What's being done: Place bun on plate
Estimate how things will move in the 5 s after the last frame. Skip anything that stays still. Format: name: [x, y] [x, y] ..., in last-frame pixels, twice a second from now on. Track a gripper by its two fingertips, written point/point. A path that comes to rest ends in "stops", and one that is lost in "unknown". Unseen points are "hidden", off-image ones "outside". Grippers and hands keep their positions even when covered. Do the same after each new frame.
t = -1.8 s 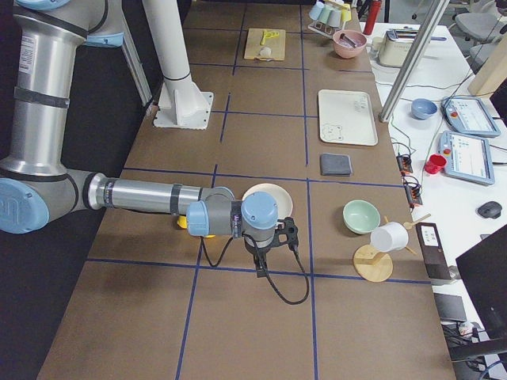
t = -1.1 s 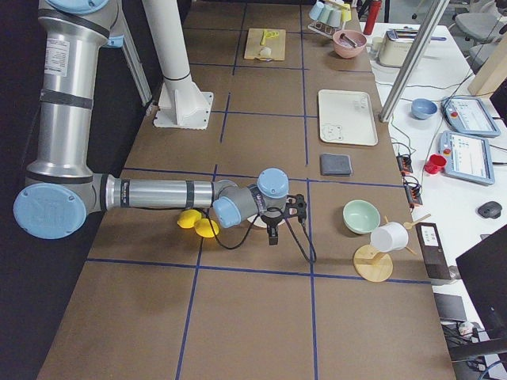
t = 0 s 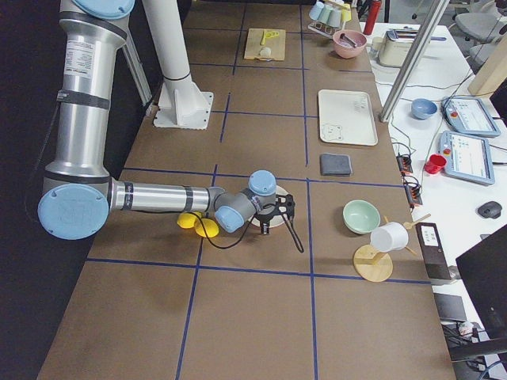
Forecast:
round cream plate: [266, 206] [271, 175] [276, 144] [279, 119] [278, 115] [276, 110] stops
robot's left gripper: outside/[275, 1] outside/[275, 1] outside/[275, 1] outside/[274, 2] outside/[274, 3] outside/[274, 3] outside/[275, 3] outside/[276, 2] outside/[277, 2] outside/[281, 0] outside/[287, 0]
robot's right gripper: [265, 220]/[266, 234] [270, 218]/[270, 219] [287, 175]/[287, 176] [284, 132]/[284, 133] [278, 122]/[278, 123] [277, 117]/[277, 124] [284, 109]/[281, 123] [289, 130]/[291, 145] [295, 164]/[301, 182] [288, 210]/[297, 234] [268, 238]/[271, 265]

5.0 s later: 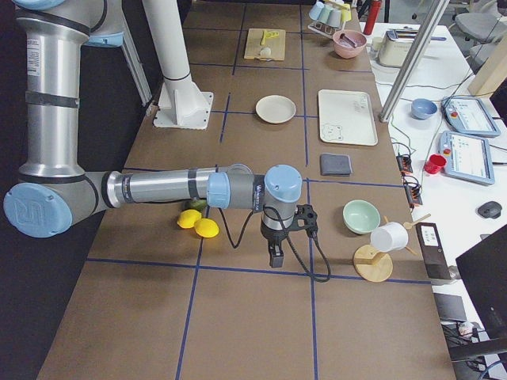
small white bun: [265, 52] [265, 52] [265, 52] [265, 52] [265, 52] [267, 51] [268, 52] [273, 63] [273, 91] [273, 109] [273, 109]
robot's left gripper: outside/[287, 0] [291, 3]/[287, 9] [284, 25]/[282, 32] [273, 41]/[270, 49] [269, 48]/[266, 54] [268, 51]/[267, 53] [271, 51]/[270, 53] [275, 72]/[275, 74] [277, 100]/[278, 103] [275, 108]/[275, 112] [274, 101]/[275, 112]

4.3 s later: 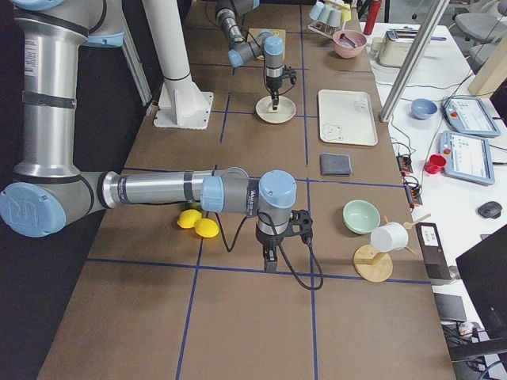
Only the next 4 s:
robot's left gripper: [276, 107]/[276, 111] [274, 105]/[275, 113] [277, 88]/[276, 99] [285, 49]/[280, 58] [296, 9]/[291, 16] outside outside stops

